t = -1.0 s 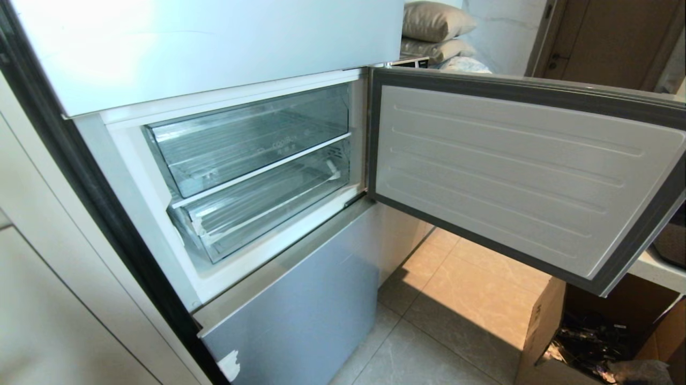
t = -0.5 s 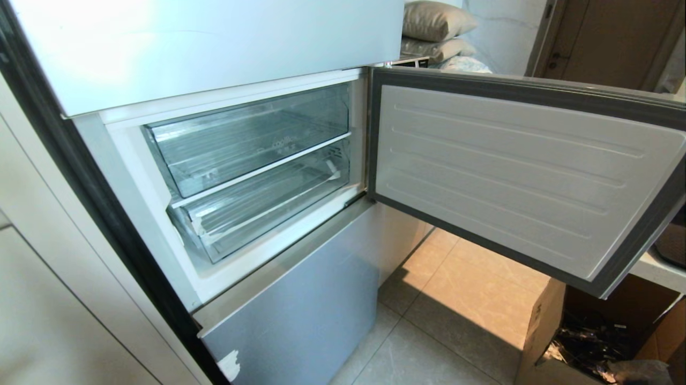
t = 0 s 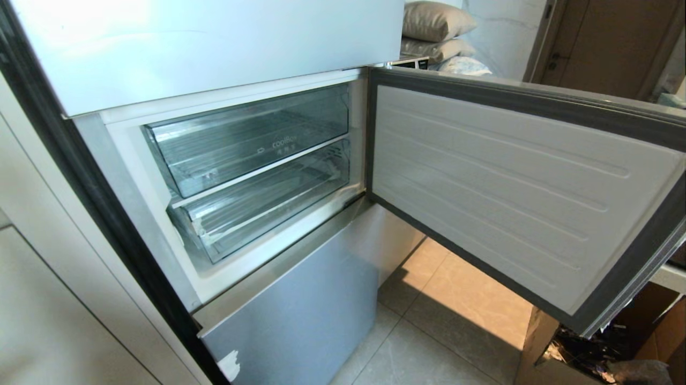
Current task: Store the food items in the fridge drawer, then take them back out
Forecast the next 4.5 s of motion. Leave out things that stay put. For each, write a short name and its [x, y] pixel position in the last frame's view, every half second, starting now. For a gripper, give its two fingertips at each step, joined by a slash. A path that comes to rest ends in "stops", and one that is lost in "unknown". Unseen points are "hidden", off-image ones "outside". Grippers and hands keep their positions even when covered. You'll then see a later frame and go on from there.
silver fridge compartment door: [520, 178] [515, 191] [510, 204] [477, 216] [423, 215] [287, 191] [248, 182] [242, 180] stops
robot's right gripper: outside outside [684, 149]/[684, 150] [514, 177]/[514, 178] [430, 163]/[430, 164] [331, 173]/[332, 173] [358, 210]/[359, 210] [531, 269]/[532, 269] outside outside

